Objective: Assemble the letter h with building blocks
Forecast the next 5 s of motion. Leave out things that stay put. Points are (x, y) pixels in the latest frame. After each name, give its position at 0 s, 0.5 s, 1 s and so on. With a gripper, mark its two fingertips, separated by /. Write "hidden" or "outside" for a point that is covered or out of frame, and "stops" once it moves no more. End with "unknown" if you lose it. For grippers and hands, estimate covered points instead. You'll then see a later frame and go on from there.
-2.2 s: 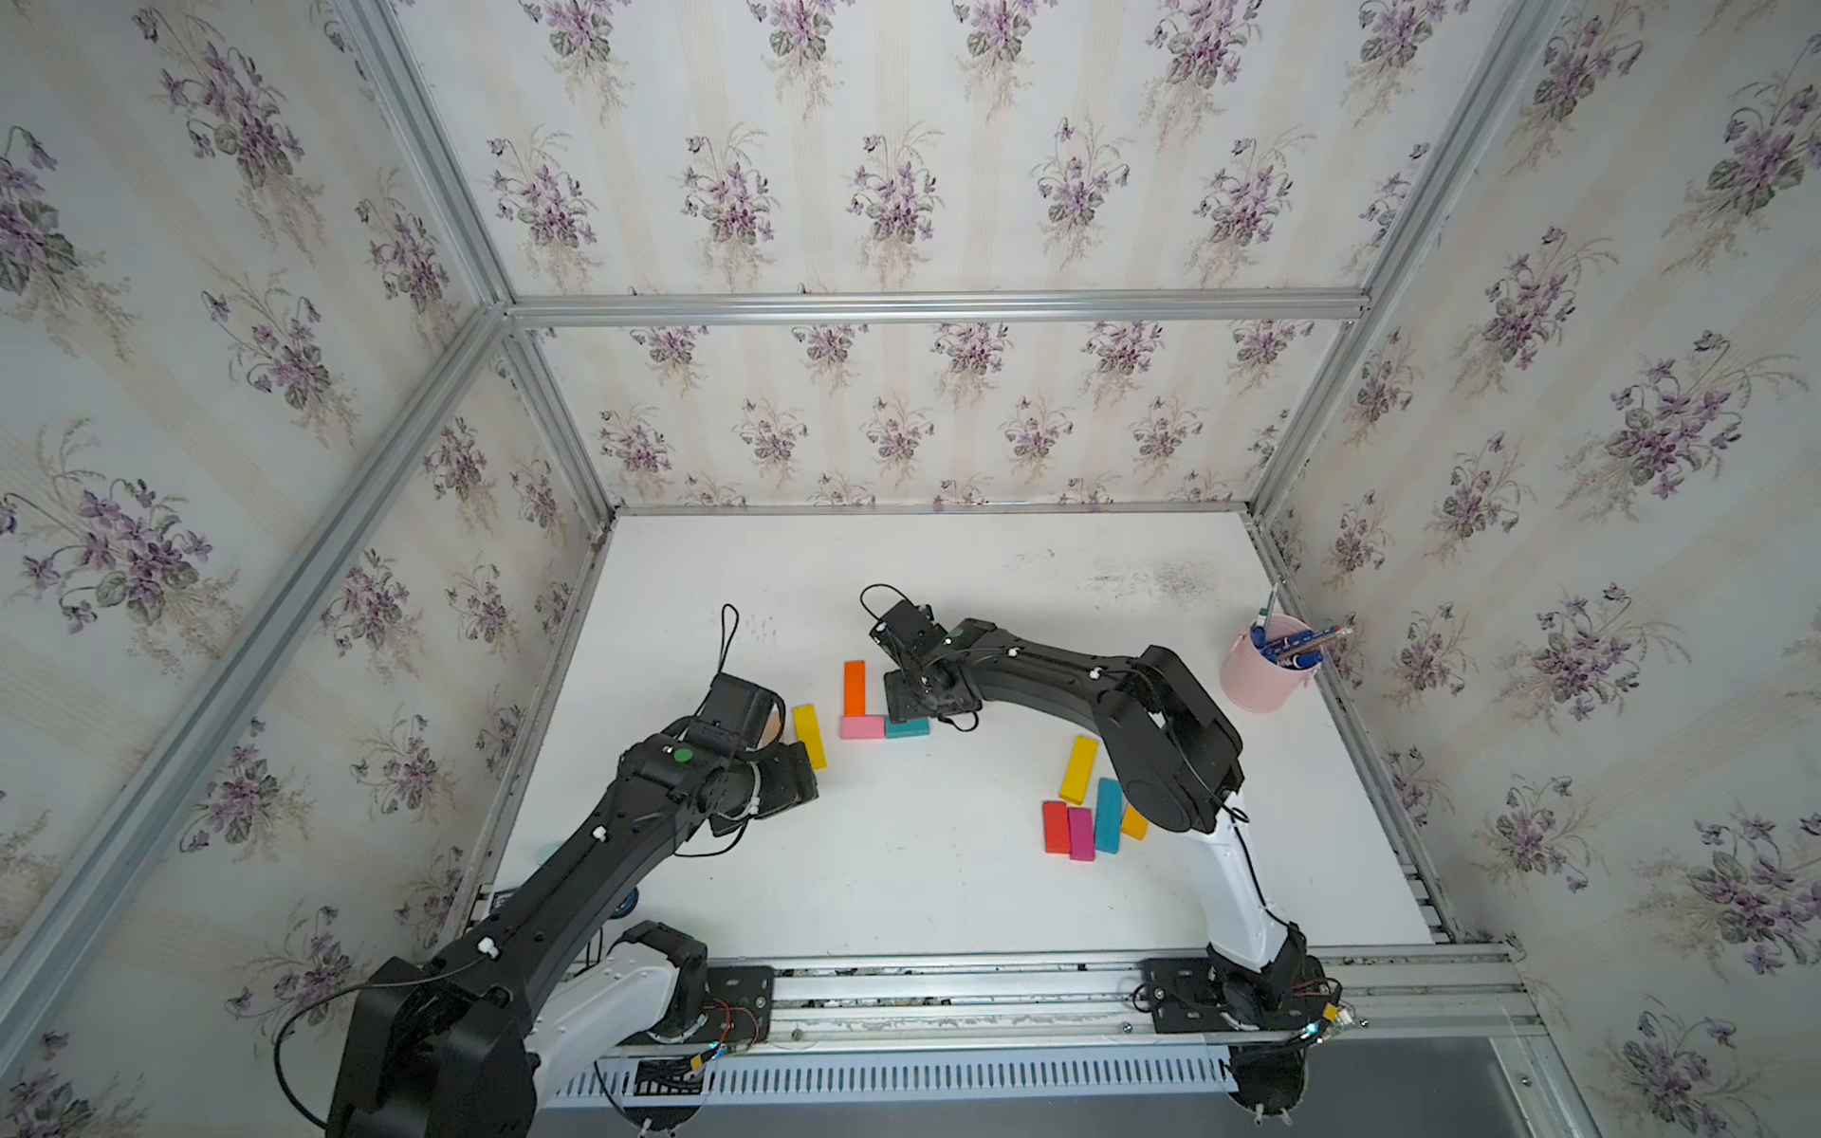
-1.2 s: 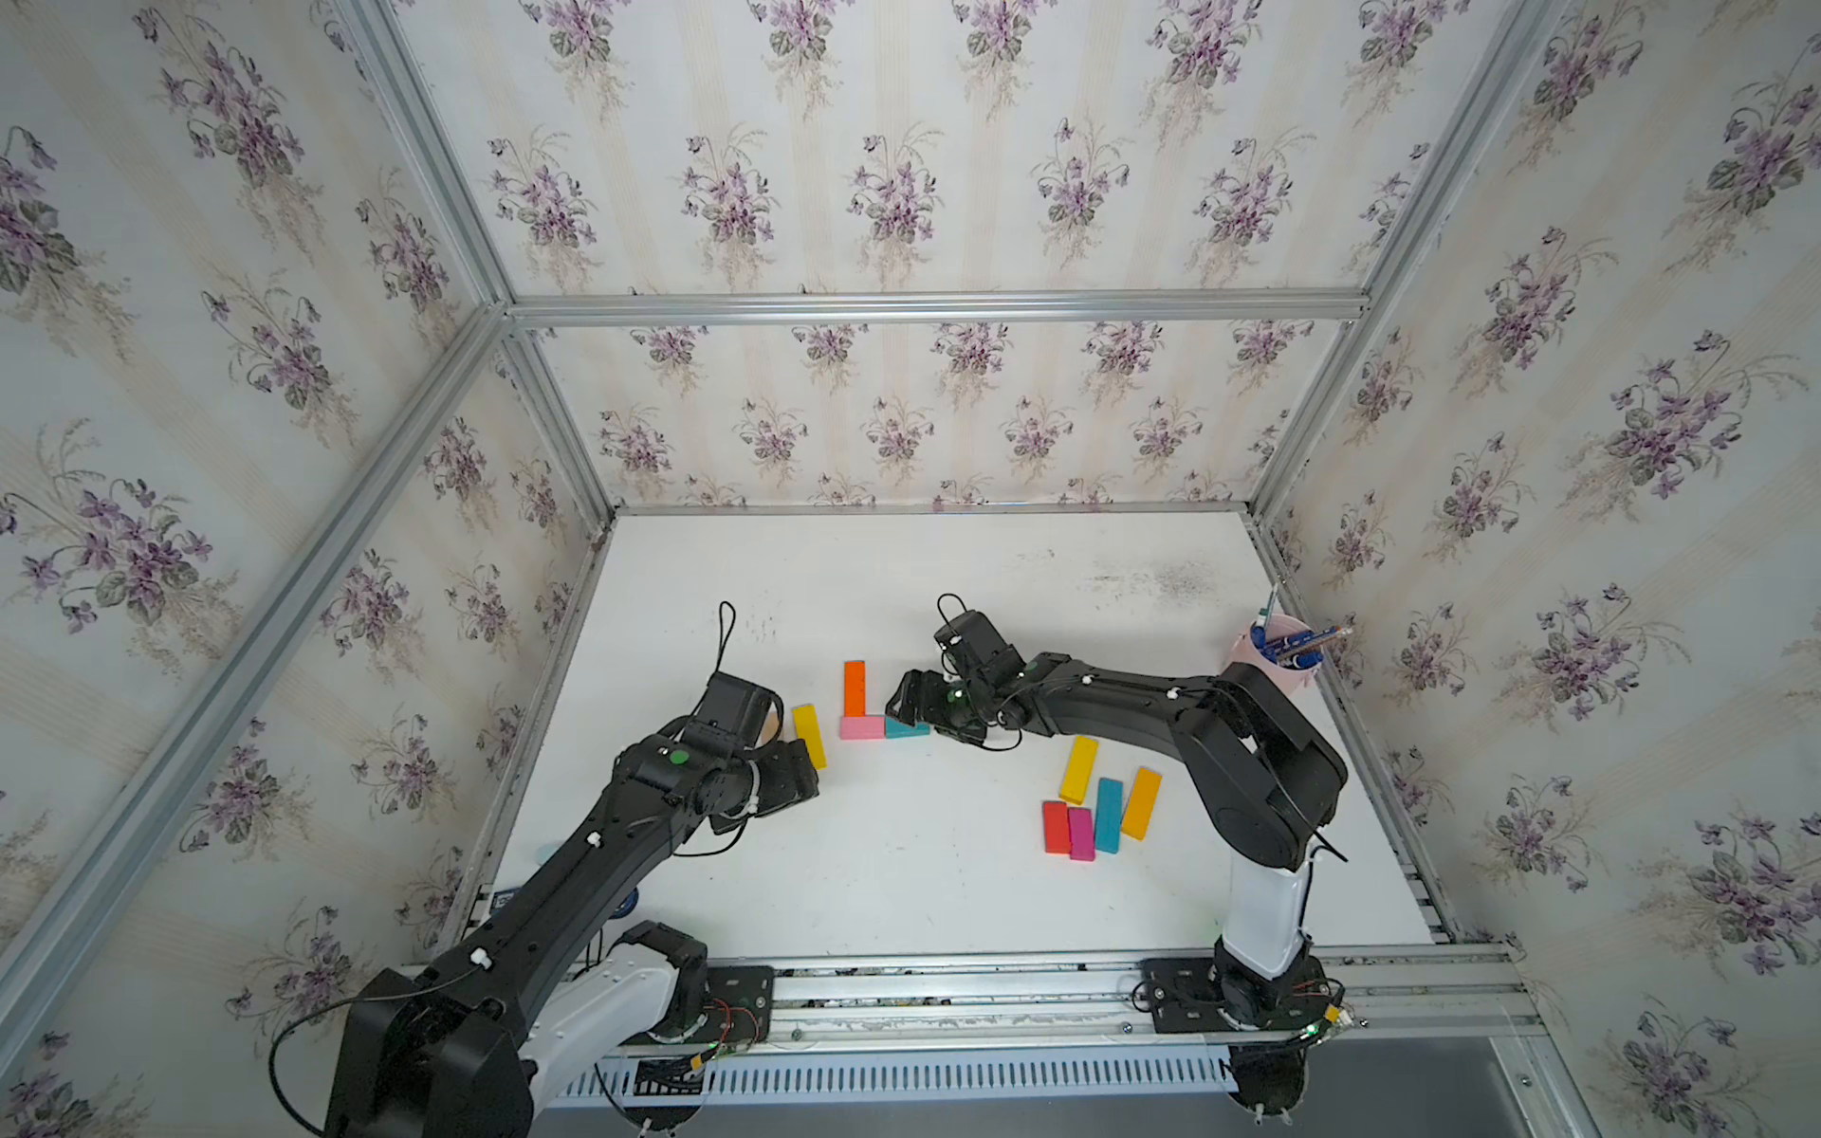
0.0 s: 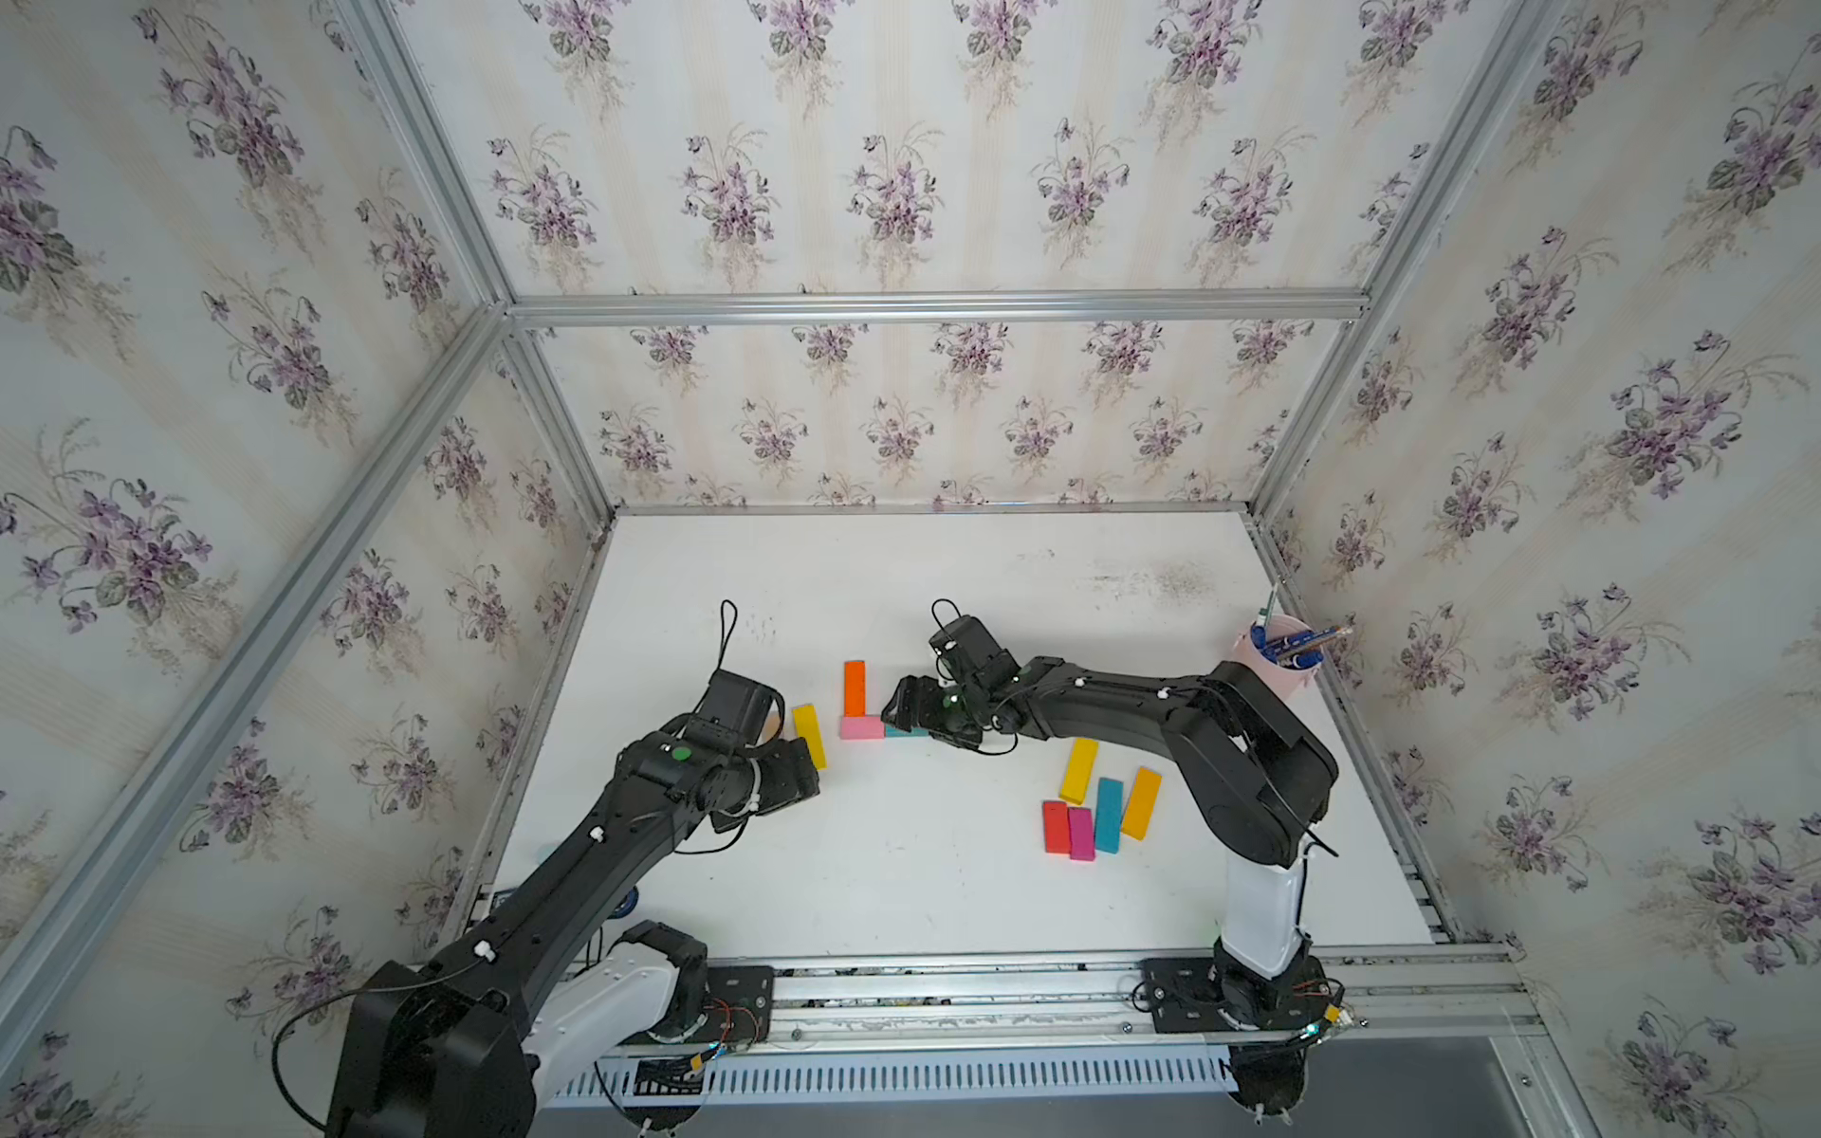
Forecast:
robot's left gripper: (758, 800)/(816, 777) (760, 793)/(819, 770) (791, 767)/(823, 755) (791, 766)/(822, 758) (793, 775)/(814, 771) (803, 780)/(824, 777) (818, 787)/(839, 784) (814, 796)/(855, 789) (818, 797)/(833, 795) (783, 840)/(804, 836) (791, 859)/(813, 855)
robot's right gripper: (884, 716)/(928, 729) (892, 686)/(939, 697) (939, 717)/(990, 726) (946, 720)/(997, 730) (947, 712)/(998, 721) (949, 709)/(1000, 720) (952, 708)/(1003, 719) (954, 707)/(1005, 718) (937, 715)/(991, 727) (899, 710)/(948, 722) (889, 714)/(936, 726)

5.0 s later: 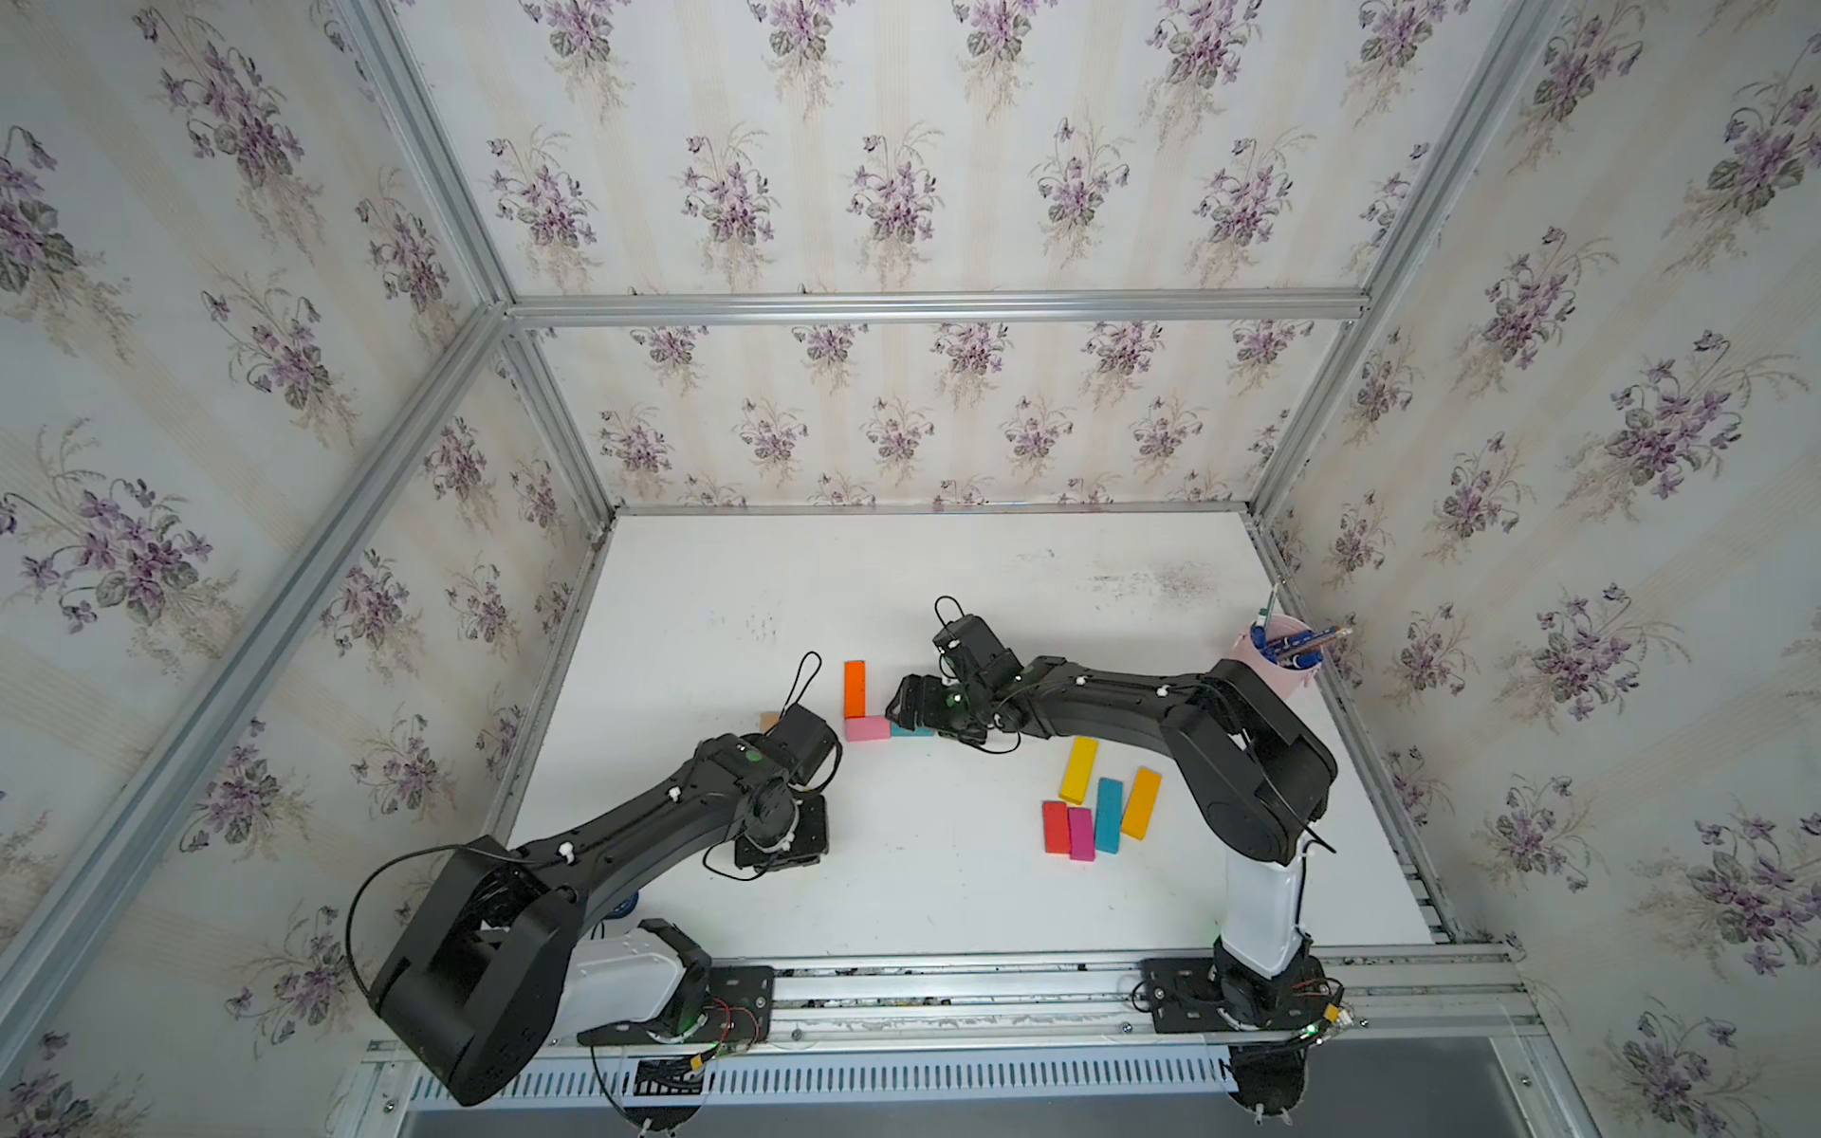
robot's left gripper: (792, 859)/(814, 855) (796, 857)/(818, 854) (822, 854)/(844, 853) (836, 848)/(857, 848) (825, 831)/(868, 830) (828, 824)/(851, 825) (835, 817)/(857, 818) (835, 819)/(857, 821) (834, 808)/(872, 808) (843, 803)/(863, 802) (847, 793)/(868, 793)
robot's right gripper: (888, 714)/(935, 725) (883, 711)/(929, 722) (903, 678)/(954, 690) (931, 683)/(982, 697) (944, 695)/(995, 710) (948, 697)/(999, 711) stops

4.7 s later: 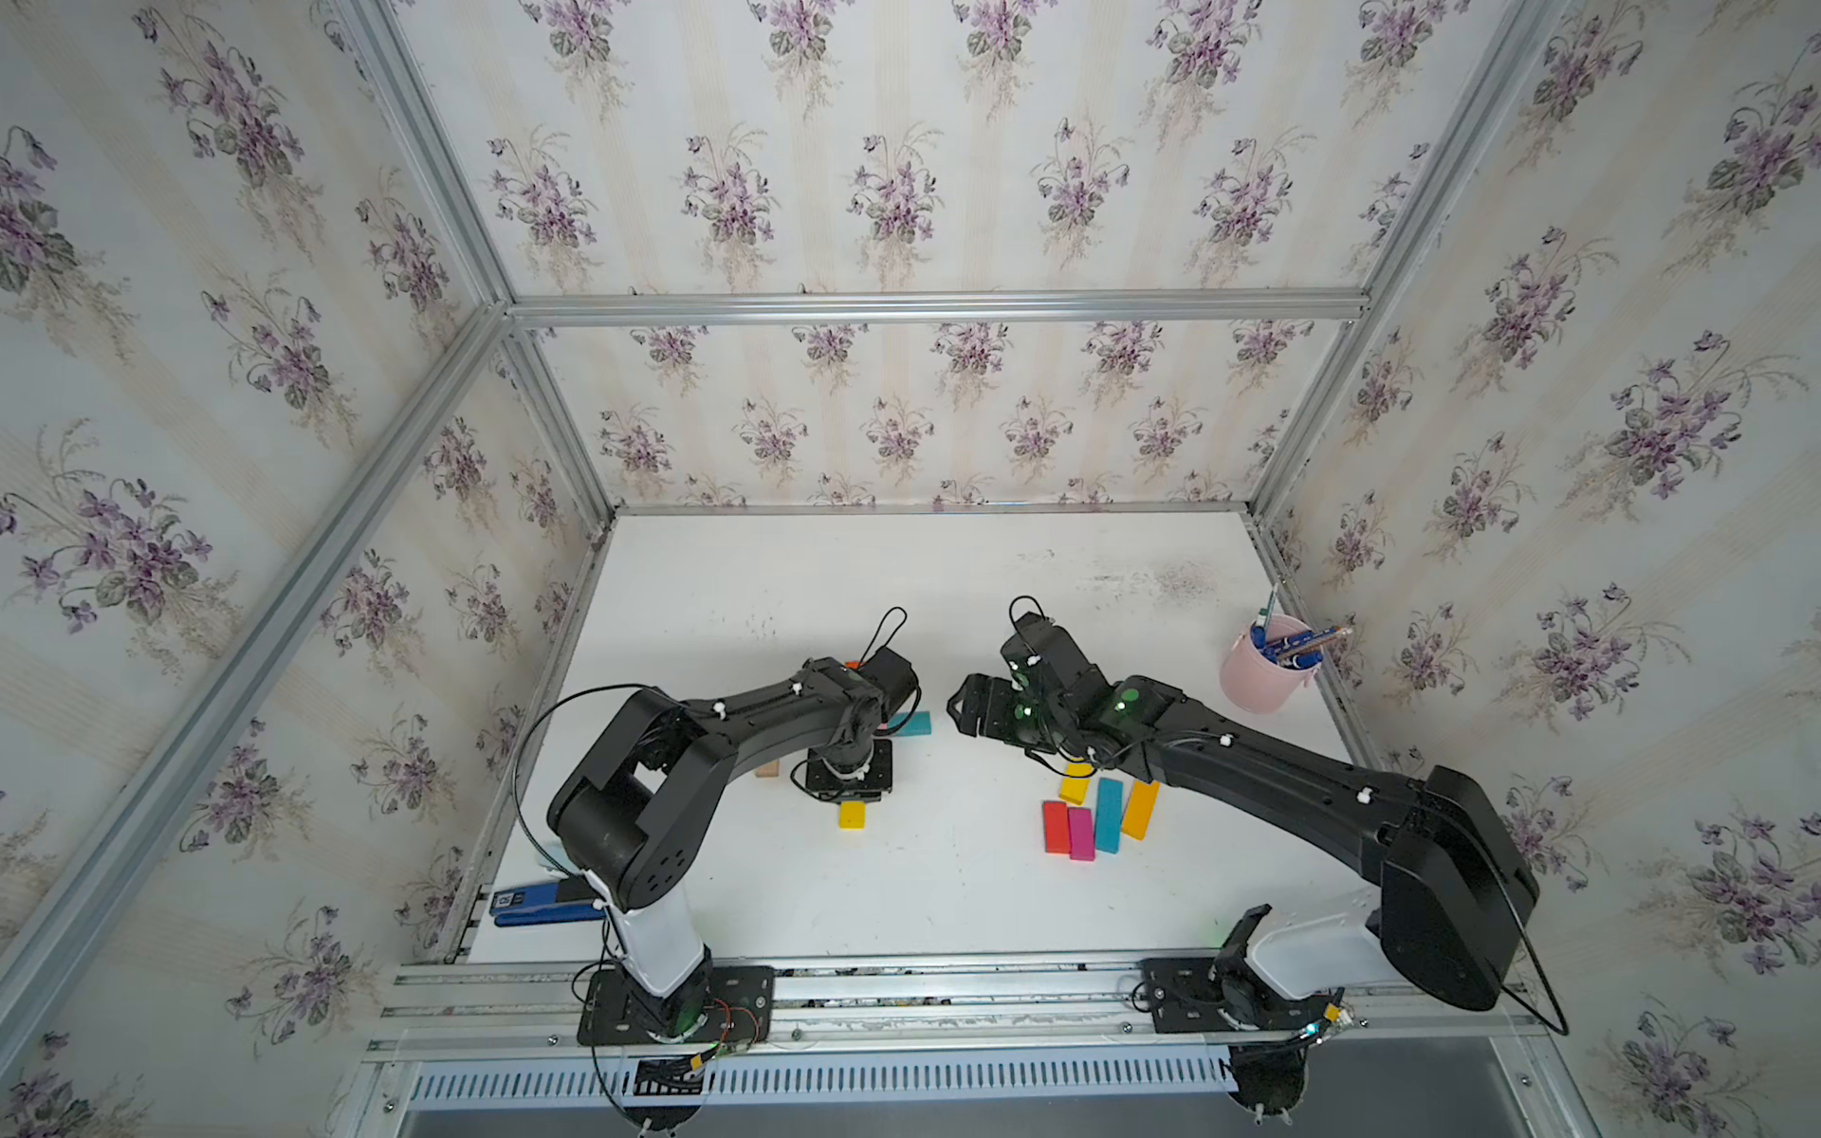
robot's left gripper: (844, 799)/(866, 799) (847, 791)/(869, 791) (830, 758)/(881, 756) (711, 758)/(768, 742) (718, 773)/(769, 756) (723, 774)/(774, 757) (725, 775)/(775, 759) stops
robot's right gripper: (950, 705)/(1003, 718) (952, 710)/(1005, 723) (939, 717)/(993, 728) (828, 769)/(886, 768) (835, 783)/(875, 780) (839, 778)/(863, 777) (840, 769)/(860, 769) (853, 771)/(873, 771) (849, 766)/(870, 767) (847, 772)/(878, 773) (842, 772)/(863, 772)

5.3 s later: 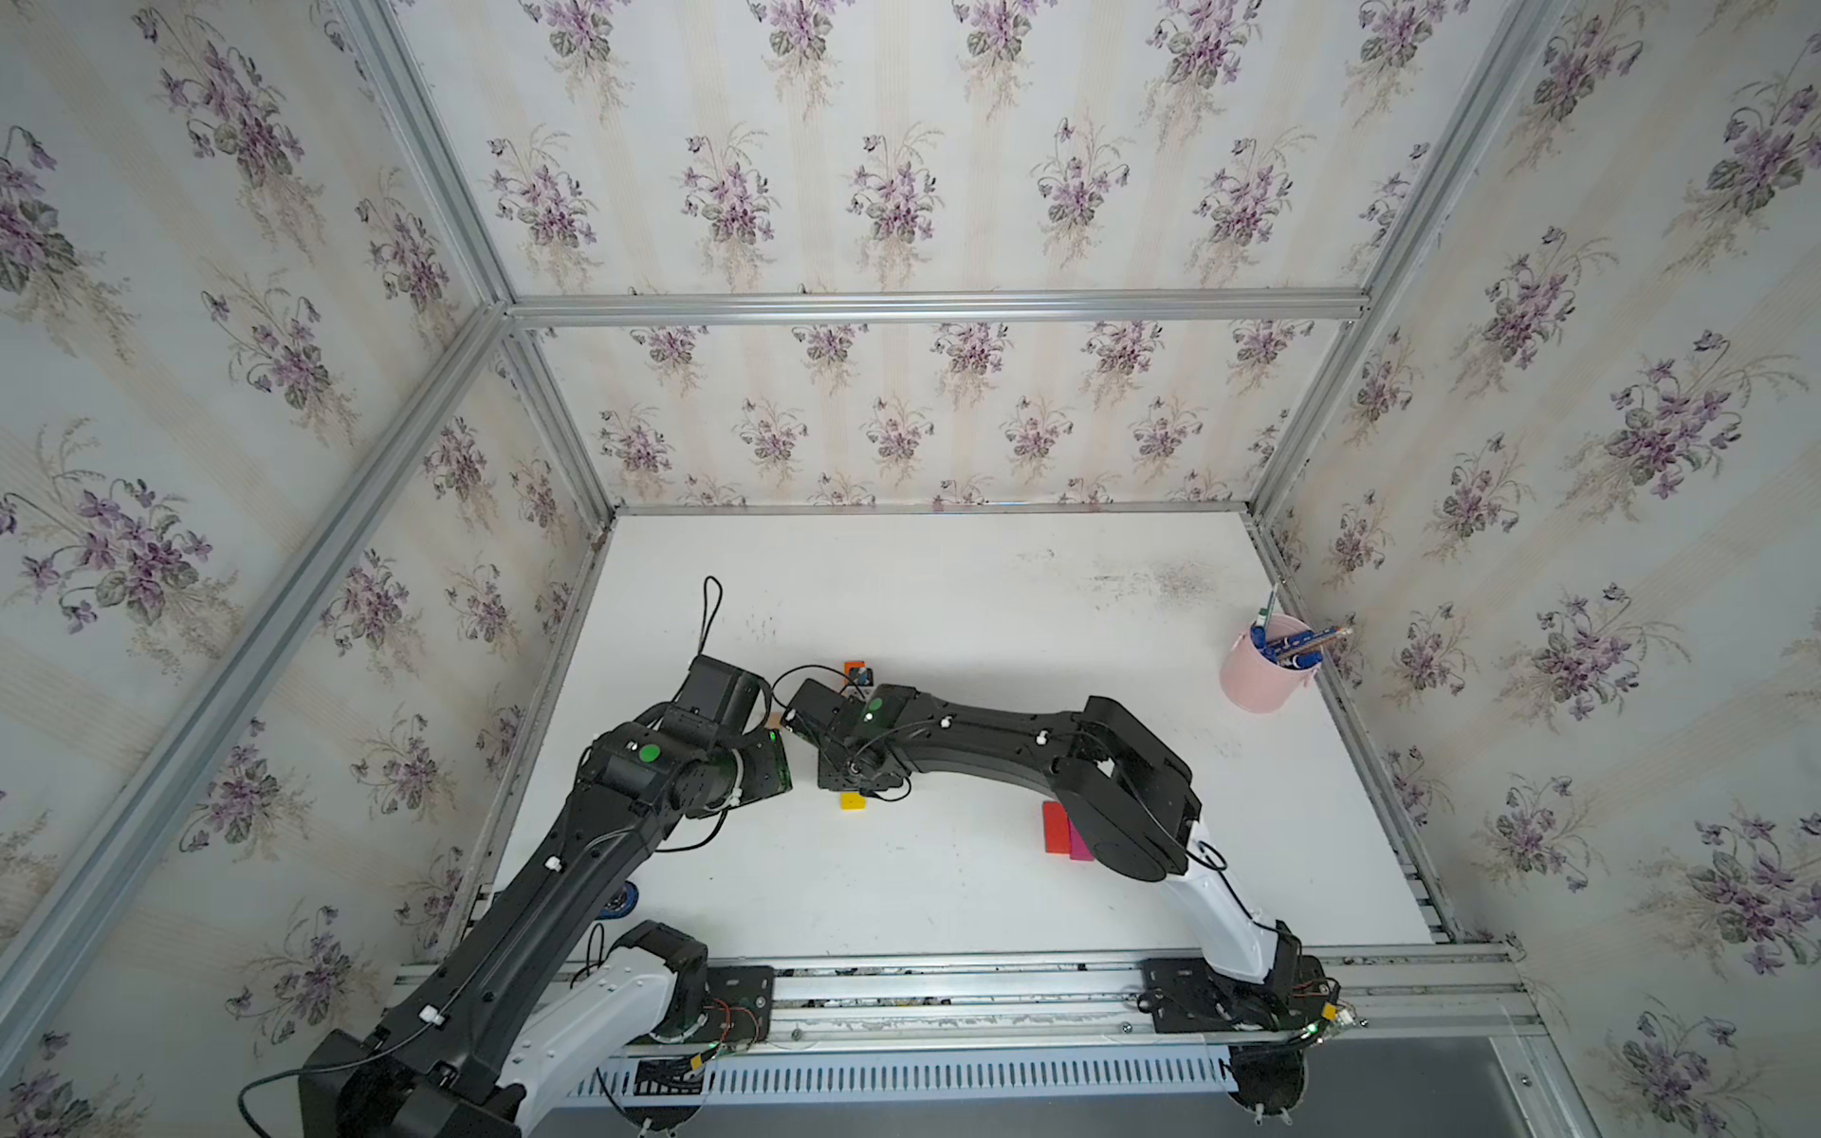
plain wooden block: (768, 745) (768, 745) hidden (774, 745) (774, 745) (835, 769) (925, 797) (922, 799) (922, 799) (925, 792) (928, 785)
robot's left gripper: (738, 781)/(786, 766) (738, 789)/(789, 773) (728, 792)/(797, 768) (751, 763)/(810, 746) (772, 744)/(792, 739) (805, 735)/(828, 731) (914, 793)/(937, 793) (896, 779)/(958, 775) (700, 763)/(775, 737) (710, 776)/(783, 752) (716, 781)/(789, 757)
robot's right gripper: (842, 772)/(862, 772) (831, 769)/(872, 770) (838, 737)/(886, 737) (976, 715)/(1023, 726) (991, 714)/(1038, 727) (1049, 701)/(1095, 720) (1061, 730)/(1105, 748) (999, 765)/(1049, 779) (900, 791)/(944, 795) (902, 781)/(922, 782) (916, 780)/(936, 780)

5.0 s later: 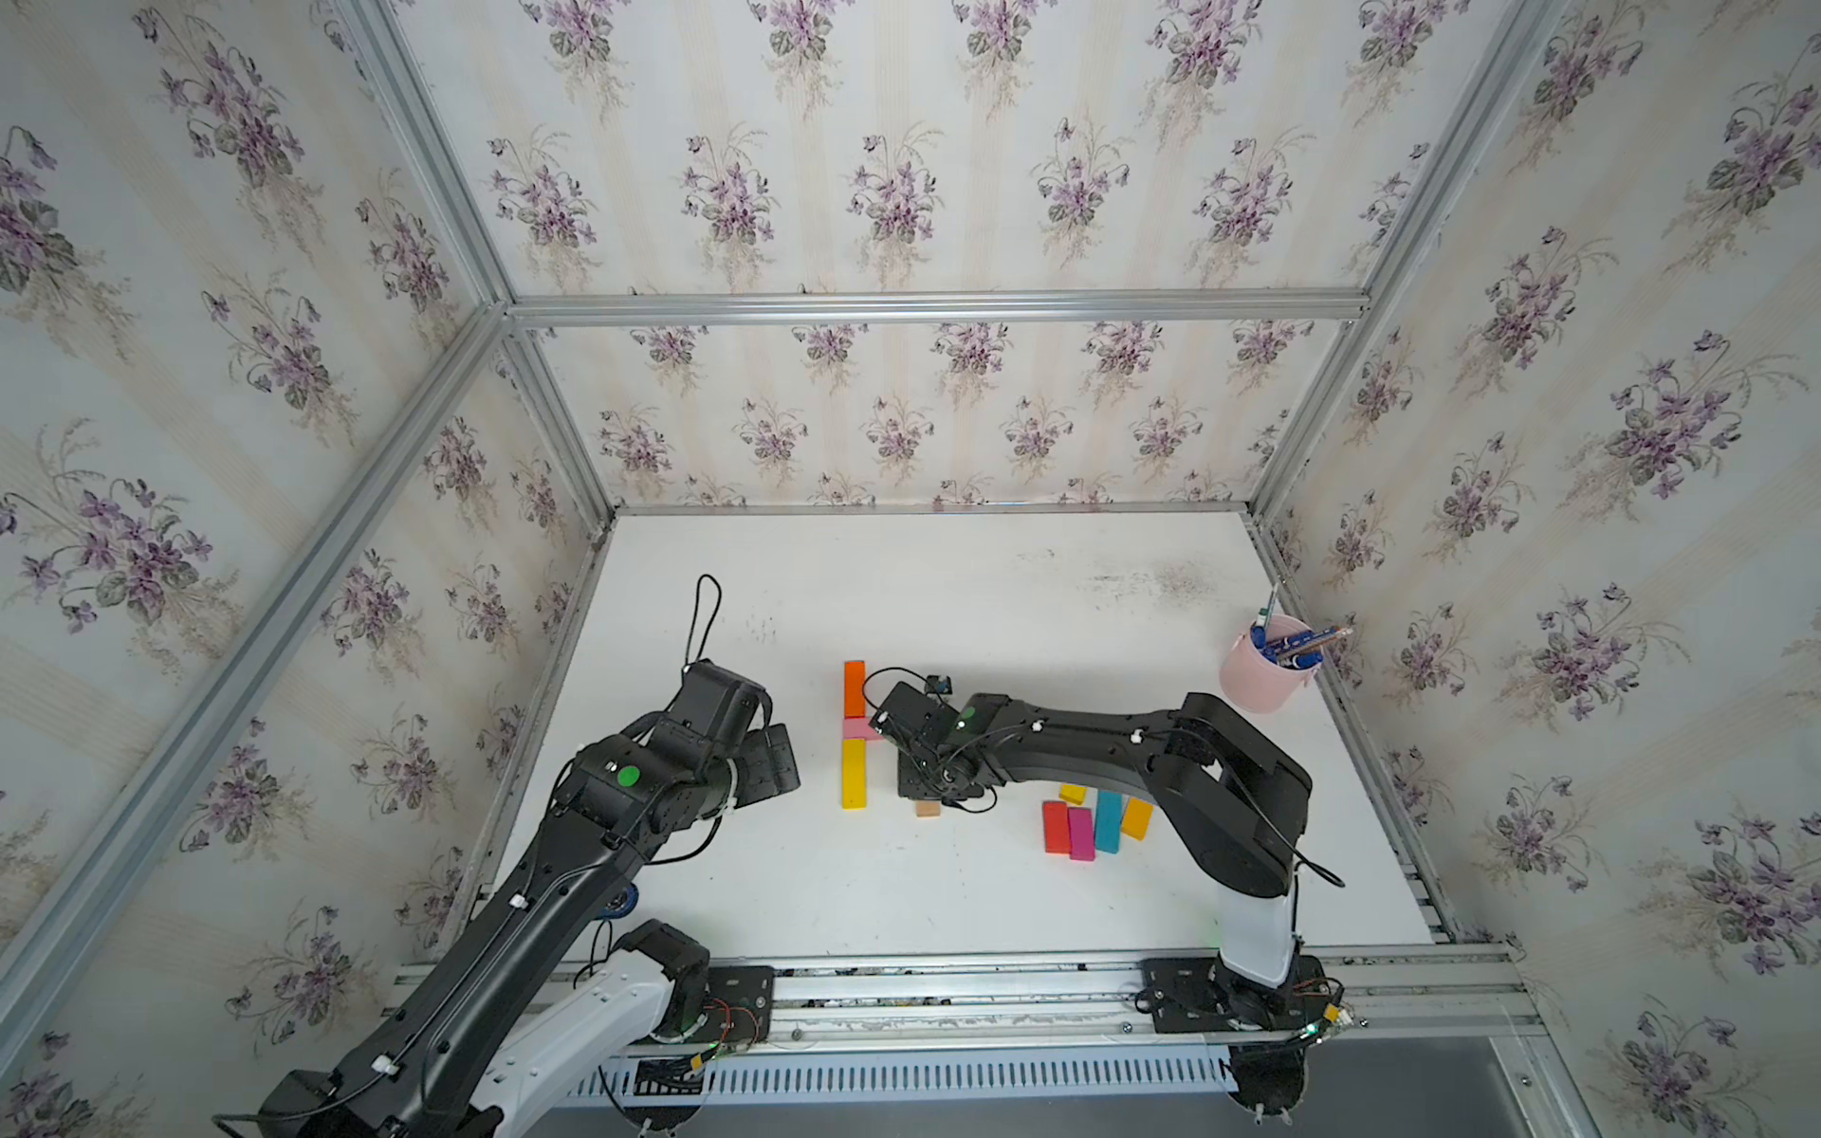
robot's right gripper: (916, 780)/(936, 780) (915, 770)/(934, 770) (912, 766)/(931, 766) (901, 767)/(945, 768) (917, 689)/(963, 694) (916, 695)/(960, 695) (921, 700)/(964, 699) (920, 702)/(962, 701) (920, 706)/(962, 705) (920, 707)/(963, 706) (918, 661)/(963, 662)

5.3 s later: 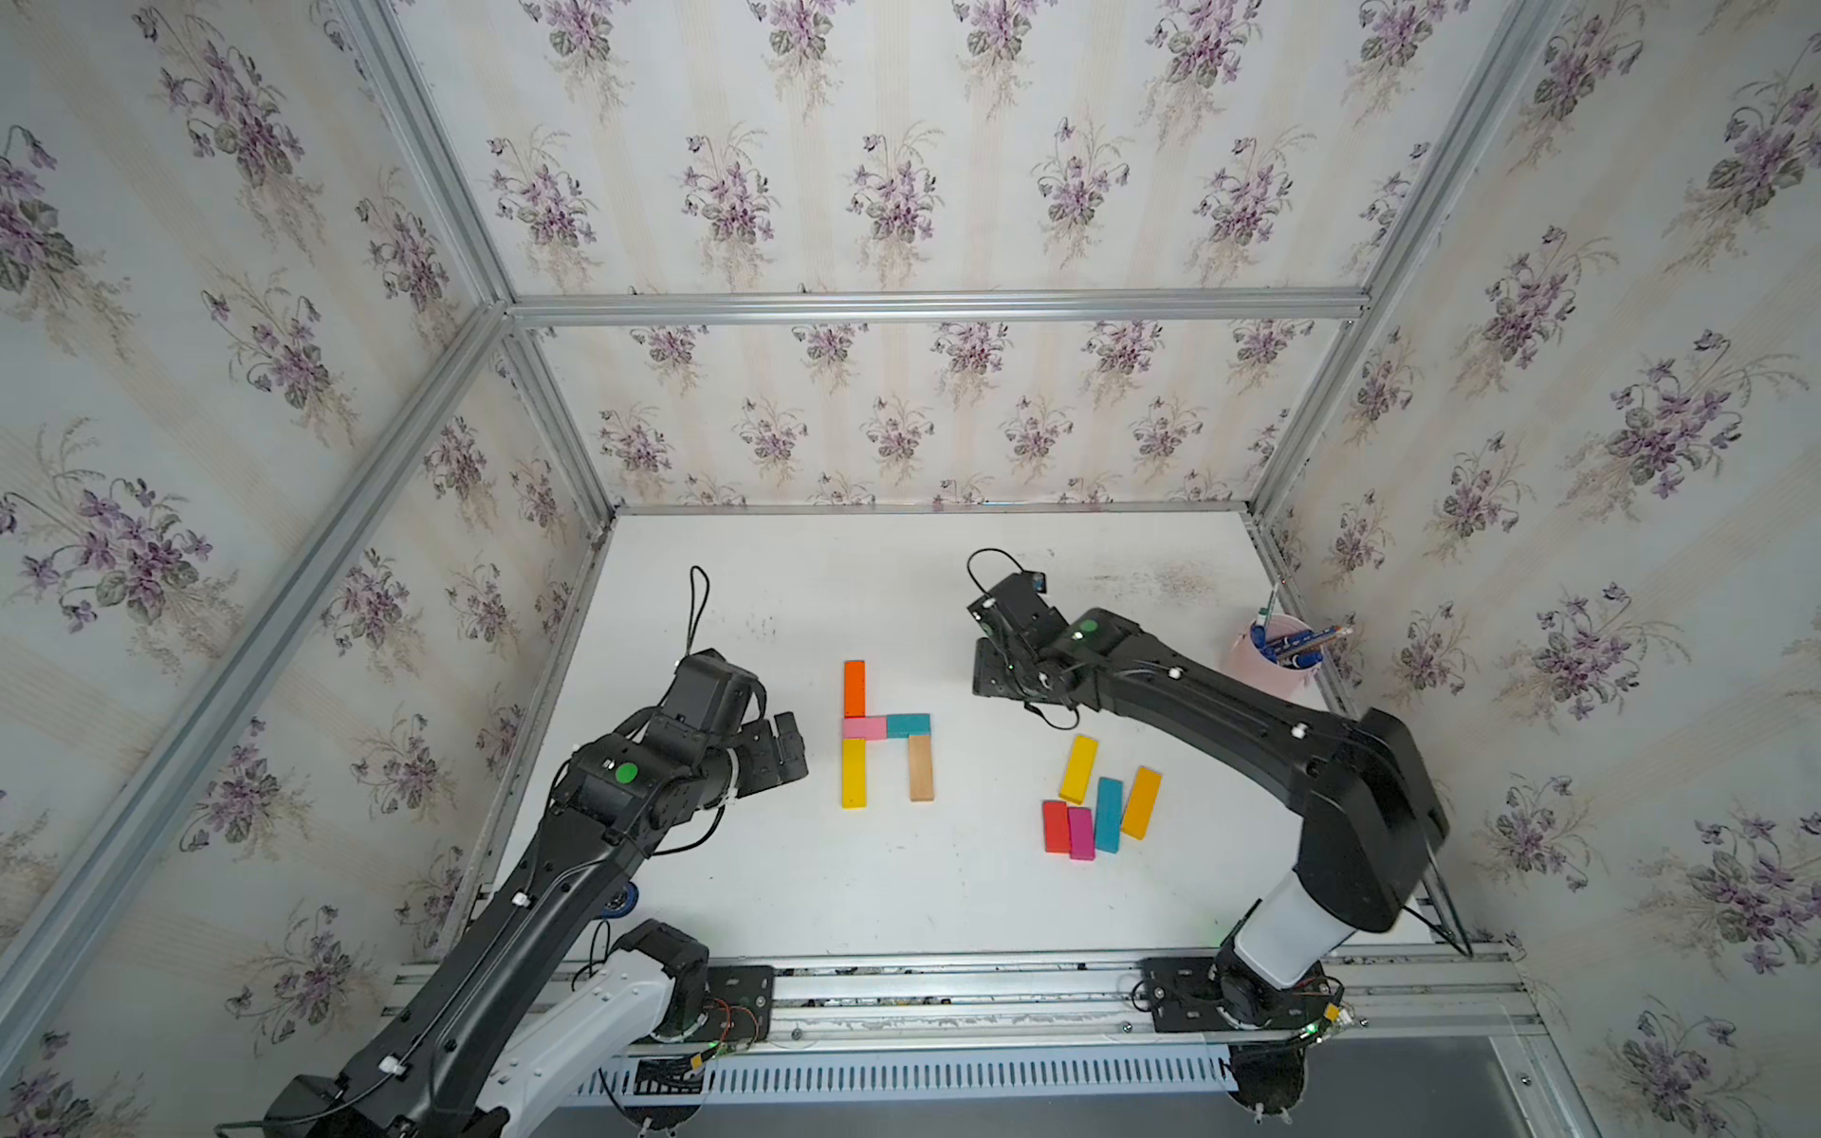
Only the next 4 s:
long yellow block: (1078, 768) (1078, 768) (1050, 745) (1016, 697) (1004, 703) (983, 706) stops
robot's right gripper: (981, 670)/(1029, 676) (1054, 754)/(1098, 769) (1039, 735)/(1060, 741) (1005, 691)/(1024, 693) (1002, 689)/(1025, 690) (965, 693)/(984, 694) stops

